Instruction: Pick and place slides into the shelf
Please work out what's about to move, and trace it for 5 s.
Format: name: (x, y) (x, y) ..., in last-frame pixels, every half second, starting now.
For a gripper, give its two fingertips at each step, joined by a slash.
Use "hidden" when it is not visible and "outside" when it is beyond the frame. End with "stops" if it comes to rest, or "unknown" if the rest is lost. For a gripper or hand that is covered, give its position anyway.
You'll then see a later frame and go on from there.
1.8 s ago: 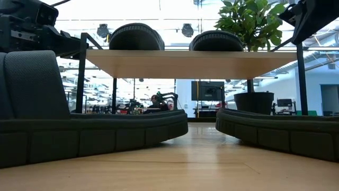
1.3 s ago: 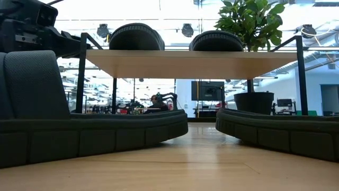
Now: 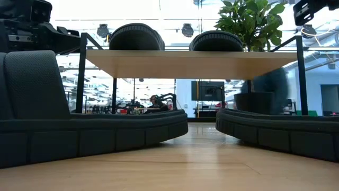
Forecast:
black slide sandal: (74, 118) (74, 118) (74, 118) (74, 118) (74, 118) (74, 118) (74, 118) (74, 118) (76, 118) (80, 118) (86, 114)
robot's left gripper: (86, 42)/(86, 42) (86, 42)/(85, 42) (86, 43)/(85, 43) (86, 43)/(85, 43) (62, 2)/(62, 2) outside outside outside outside (23, 61)/outside (67, 76)/(15, 112)
robot's right gripper: outside outside (311, 11)/(311, 11) (311, 16)/(311, 16) (311, 16)/(311, 16) (311, 16)/(311, 16) (311, 15)/(310, 15) (310, 14)/(310, 14) (310, 14)/(310, 14) (310, 15)/(310, 15) (310, 21)/(310, 21)

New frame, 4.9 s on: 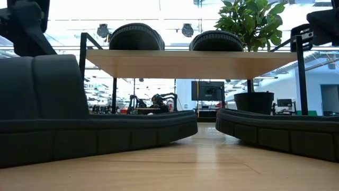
black slide sandal: (83, 118) (98, 99) (113, 80) (135, 77) (141, 91) (131, 99) (127, 110) (125, 115) stops
robot's left gripper: (67, 73)/(6, 113) (63, 63)/(60, 65) (110, 35)/(109, 35) (140, 77)/(140, 77) (154, 76)/(154, 76) (131, 87)/(131, 87) (128, 103)/(128, 106) (126, 98)/(125, 118) (123, 65)/(114, 81) (87, 96)/(85, 96) (118, 93)/(118, 93)

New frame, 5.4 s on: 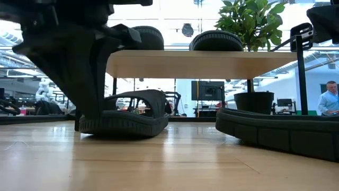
black slide sandal: (125, 115) (131, 115) (136, 115) stops
robot's left gripper: (92, 115)/(92, 115) (109, 134)/(108, 134) (126, 130)/(126, 130) (96, 100)/(96, 100) outside outside (89, 6)/(89, 6) (89, 15)/(88, 15) (88, 17)/(88, 17) (88, 25)/(87, 25) (88, 26)/(87, 25)
robot's right gripper: (310, 16)/(310, 16) (310, 16)/(310, 16) (310, 16)/(310, 16) (310, 15)/(310, 15) (310, 18)/(310, 18) (310, 16)/(310, 16) outside outside outside outside outside

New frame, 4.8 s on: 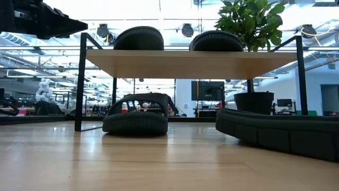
black slide sandal: (294, 133) (294, 133) (294, 133) (294, 133) (293, 133) (292, 133) (290, 130) (281, 114) (273, 98) (264, 92) (256, 98)
robot's right gripper: outside outside outside outside outside outside outside outside (291, 64)/(290, 64) (242, 77)/(242, 77) (242, 84)/(242, 84)

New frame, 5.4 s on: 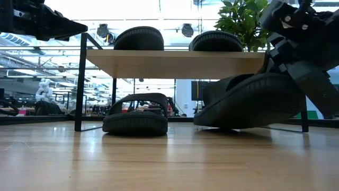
black slide sandal: (250, 102) (253, 118) (253, 116) (253, 116) (253, 116) (250, 116) (240, 116) stops
robot's left gripper: (88, 28)/(87, 28) (88, 28)/(87, 27) (88, 28)/(87, 27) (88, 29)/(86, 29) (87, 31)/(86, 31) (87, 34)/(86, 34) (87, 34)/(86, 34) (87, 34)/(86, 34) (88, 29)/(87, 28) (86, 25)/(85, 25) (93, 34)/(92, 35)
robot's right gripper: (241, 91)/(241, 91) (252, 111)/(249, 105) (265, 96)/(253, 84) (282, 66)/(269, 63) (321, 84)/(321, 84) (299, 107)/(299, 107) (268, 110)/(268, 110) (273, 90)/(273, 90) outside (275, 0)/(275, 0) (266, 10)/(266, 10)

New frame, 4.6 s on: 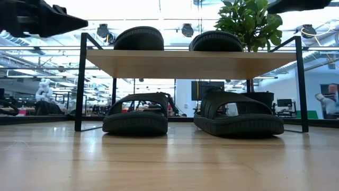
robot's left gripper: (88, 23)/(87, 23) (92, 35)/(92, 35) (89, 46)/(89, 46) (89, 50)/(89, 50) (89, 51)/(89, 52) (88, 55)/(88, 56) (88, 55)/(88, 56) (87, 55)/(87, 55) (85, 53)/(84, 53) (85, 53)/(84, 52) (84, 47)/(82, 47)
robot's right gripper: (269, 7)/(269, 7) (269, 15)/(269, 15) (282, 41)/(282, 41) (284, 56)/(284, 56) (283, 48)/(283, 48) (284, 46)/(284, 46) (287, 46)/(287, 46) (286, 47)/(286, 47) stops

